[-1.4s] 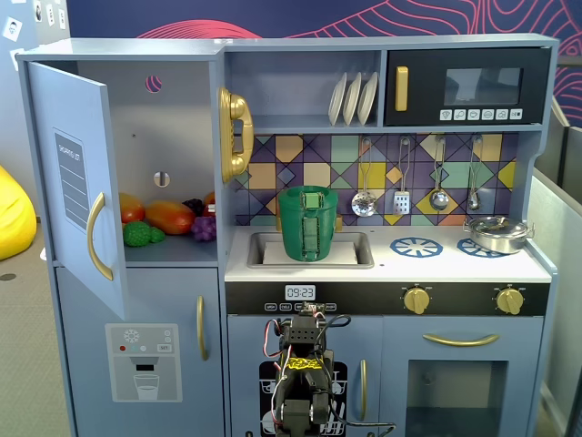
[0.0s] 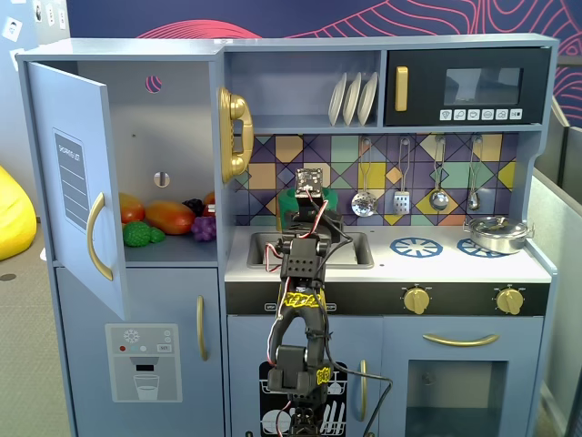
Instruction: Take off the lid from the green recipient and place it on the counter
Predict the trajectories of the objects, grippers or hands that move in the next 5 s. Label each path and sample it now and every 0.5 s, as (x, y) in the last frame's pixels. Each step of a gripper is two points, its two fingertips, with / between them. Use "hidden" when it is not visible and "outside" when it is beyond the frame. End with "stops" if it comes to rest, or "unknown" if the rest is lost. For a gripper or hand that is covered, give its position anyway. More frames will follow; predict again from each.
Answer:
green plastic lid: (308, 198) (308, 198) (308, 198) (308, 198) (318, 198) (373, 196) (412, 213) (413, 239) (411, 253) stops
black robot gripper: (306, 212)/(316, 212) (306, 199)/(328, 199) (303, 195)/(327, 195) (301, 197)/(323, 197) (311, 198)/(329, 199) (359, 198)/(377, 200) (394, 216)/(411, 219) (396, 242)/(412, 245) (394, 254)/(412, 257) (368, 247)/(390, 249) (306, 291)/(318, 291)

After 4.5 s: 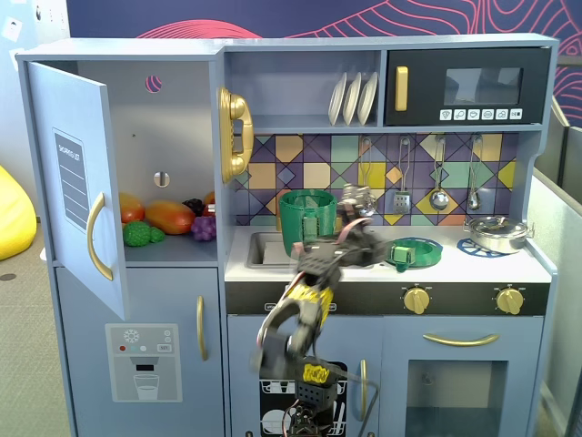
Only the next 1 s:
black robot gripper: (368, 247)/(390, 249) (306, 291)/(318, 291) (304, 313)/(313, 313)

